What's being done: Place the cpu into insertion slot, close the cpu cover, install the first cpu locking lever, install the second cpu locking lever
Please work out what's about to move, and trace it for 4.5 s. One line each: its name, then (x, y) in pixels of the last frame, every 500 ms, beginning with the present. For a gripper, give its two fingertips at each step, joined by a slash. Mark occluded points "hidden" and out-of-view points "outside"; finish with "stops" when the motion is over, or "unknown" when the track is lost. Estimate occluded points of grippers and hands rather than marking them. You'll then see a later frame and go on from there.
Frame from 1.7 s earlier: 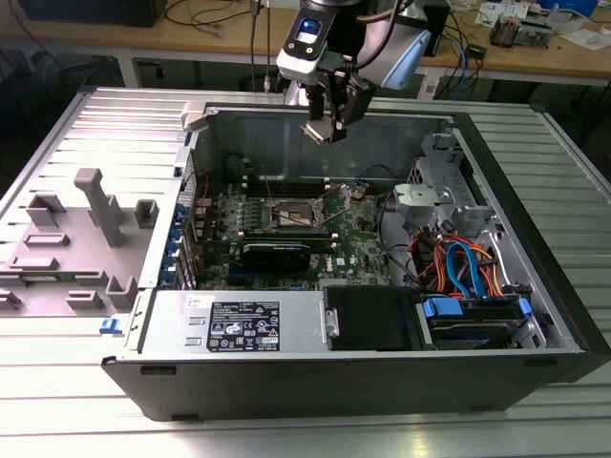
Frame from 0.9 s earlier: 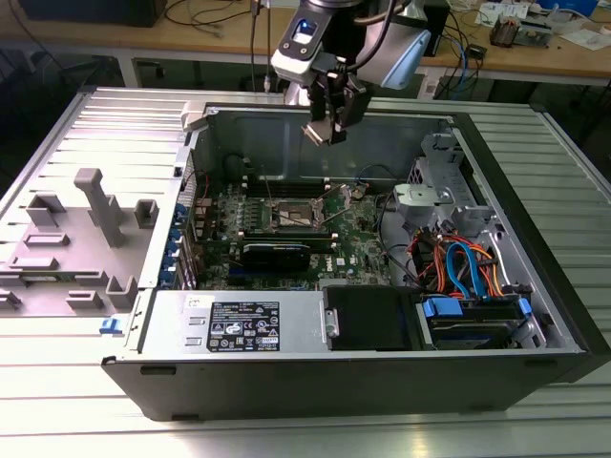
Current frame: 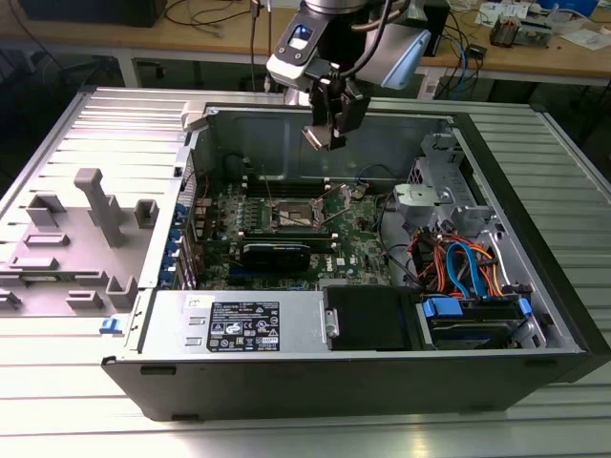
gripper: (335, 145)/(320, 127) (334, 147)/(321, 128) (333, 148)/(323, 129) (333, 150)/(324, 131) (333, 150)/(324, 131) (333, 150)/(324, 131) (333, 150)/(324, 131) (331, 155)/(326, 136) stops

